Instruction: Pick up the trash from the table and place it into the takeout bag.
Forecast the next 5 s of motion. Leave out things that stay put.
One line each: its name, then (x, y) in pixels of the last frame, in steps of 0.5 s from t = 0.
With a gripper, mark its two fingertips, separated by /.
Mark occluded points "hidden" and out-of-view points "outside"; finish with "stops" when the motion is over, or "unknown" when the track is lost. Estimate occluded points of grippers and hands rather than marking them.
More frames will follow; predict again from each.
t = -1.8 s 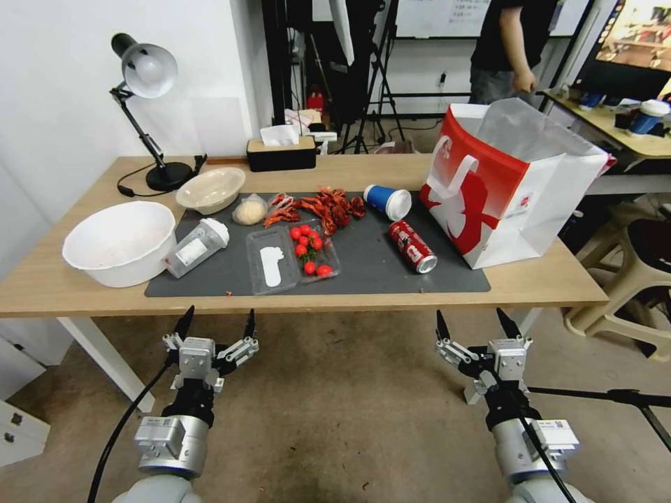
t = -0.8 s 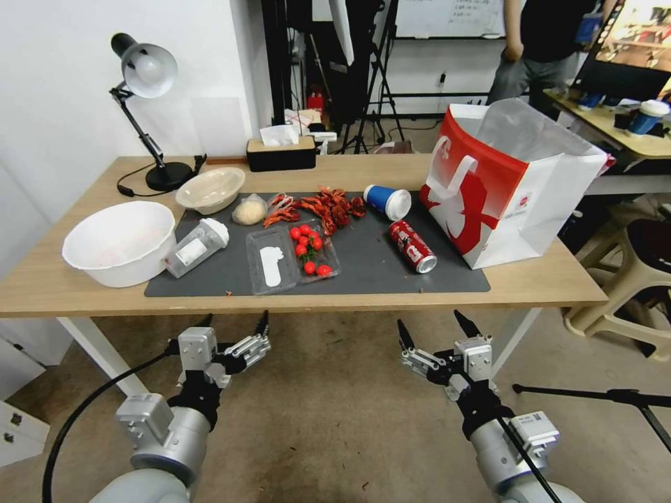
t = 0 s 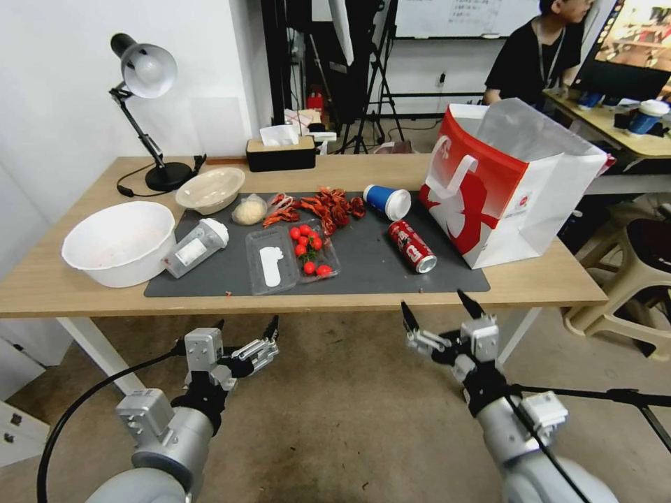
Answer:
red soda can: (412, 246) (412, 246) (412, 246) (412, 246) (412, 243) (415, 206) (459, 124) hidden hidden hidden hidden
robot's right gripper: (458, 301)/(404, 311) (437, 250)/(392, 265) (437, 238)/(398, 248) (437, 251)/(399, 257) (429, 250)/(409, 253) (429, 215)/(407, 219) (496, 103)/(469, 102) (524, 120)/(496, 115) (534, 121)/(484, 113) (502, 115)/(452, 114) (484, 190)/(433, 201)

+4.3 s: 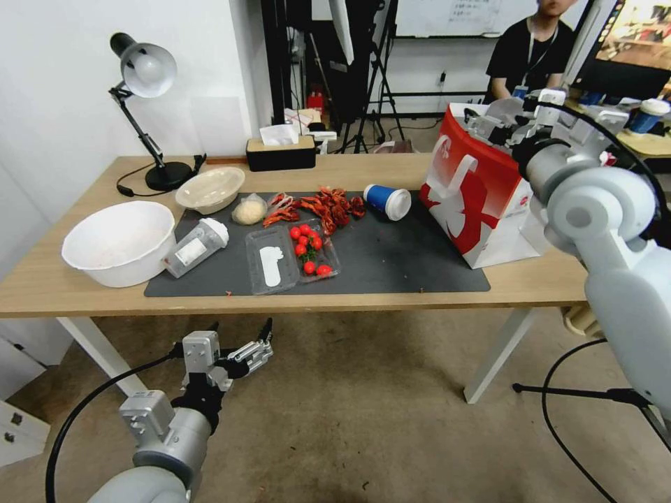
robot's right gripper: (517, 114)/(467, 107) (484, 161)/(433, 171) (483, 261)/(432, 269) (468, 321)/(421, 330) (467, 316)/(419, 325) (416, 245)/(376, 260) (390, 193)/(355, 208) (406, 177)/(371, 191) (416, 178)/(381, 190) (416, 183)/(382, 196) (416, 190)/(382, 203)

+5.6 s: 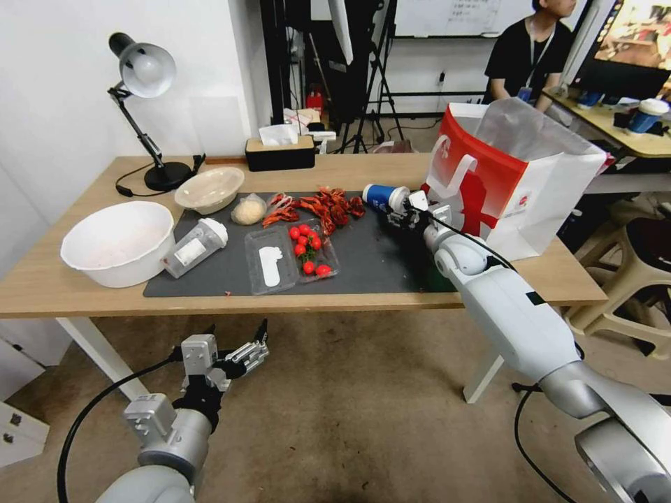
blue paper cup with white lid: (387, 199) (385, 196) (380, 190) (380, 184) (432, 148) (513, 99) hidden hidden hidden hidden hidden
robot's right gripper: (409, 197)/(387, 206) (407, 196)/(386, 205) (404, 186)/(382, 194) (399, 191)/(377, 200) (422, 158)/(396, 168) (568, 83)/(526, 90) (572, 120)/(524, 125) (570, 119)/(509, 125) (559, 95)/(497, 98) (514, 127)/(456, 132) (502, 206)/(444, 209)

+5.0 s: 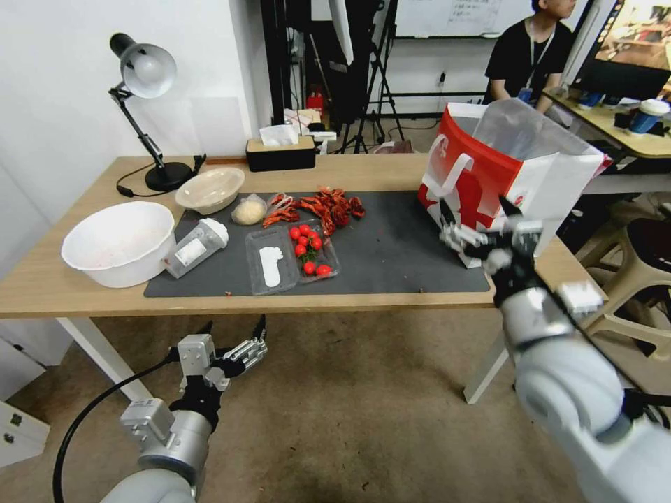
clear plastic cup with white lid: (196, 247) (196, 247) (196, 247) (196, 247) (196, 247) (196, 247) (196, 247) (196, 247) (199, 248) (199, 248) (223, 215)
robot's left gripper: (214, 323)/(264, 317) (216, 325)/(265, 319) (215, 320)/(263, 315) (181, 279)/(229, 277) (180, 229)/(226, 244) (180, 220)/(219, 244) (191, 216)/(225, 243) (187, 219)/(217, 248) (199, 229)/(226, 258) (201, 230)/(227, 258) (213, 234)/(225, 247)
robot's right gripper: (502, 206)/(444, 209) (497, 282)/(443, 281) (490, 317)/(438, 315) (489, 311)/(437, 311) (484, 302)/(433, 303) (479, 296)/(428, 297) stops

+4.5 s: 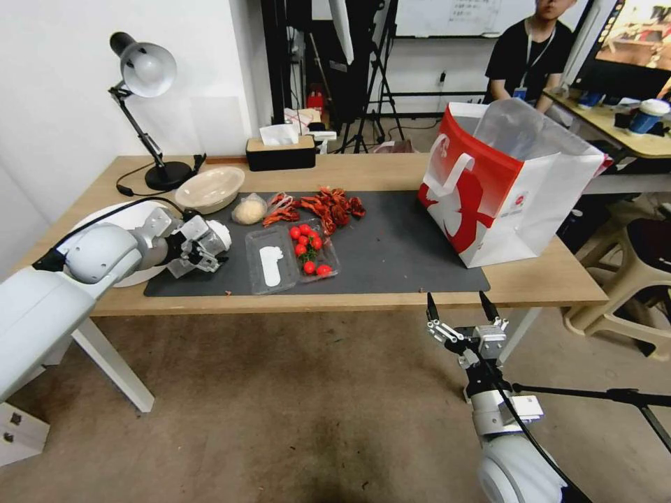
clear plastic cup with white lid: (199, 248) (223, 215) (247, 181) (329, 115) (412, 101) (467, 84) (482, 87) (483, 84) (505, 89) (506, 110) (517, 117)
robot's left gripper: (201, 230)/(227, 258) (213, 234)/(225, 247) (270, 166)/(273, 169) (354, 112)/(354, 112) (446, 98)/(446, 98) (514, 83)/(514, 83) (512, 84)/(512, 85) (509, 81)/(510, 81) (532, 90)/(532, 90) (531, 112)/(531, 112) (522, 102)/(542, 120)

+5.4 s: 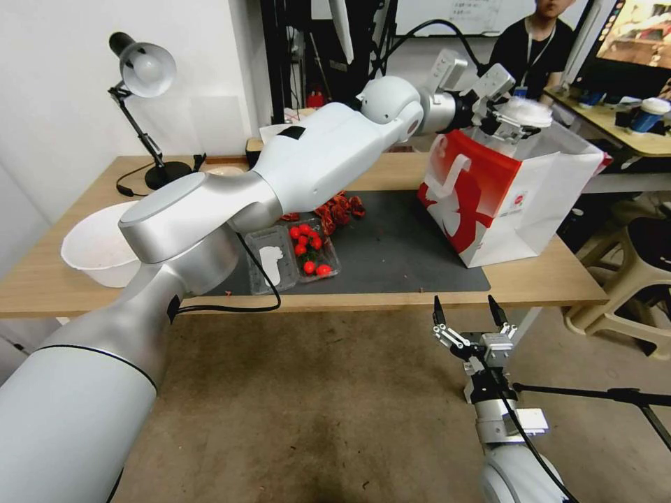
robot's left gripper: (509, 100)/(542, 130) (507, 99)/(541, 130) (506, 88)/(541, 119) (517, 80)/(561, 112) (424, 100)/(471, 117) (271, 170)/(317, 178) (195, 240)/(246, 242) (177, 284)/(229, 281) (177, 302)/(227, 301) (176, 309)/(226, 309) (190, 290)/(239, 295)

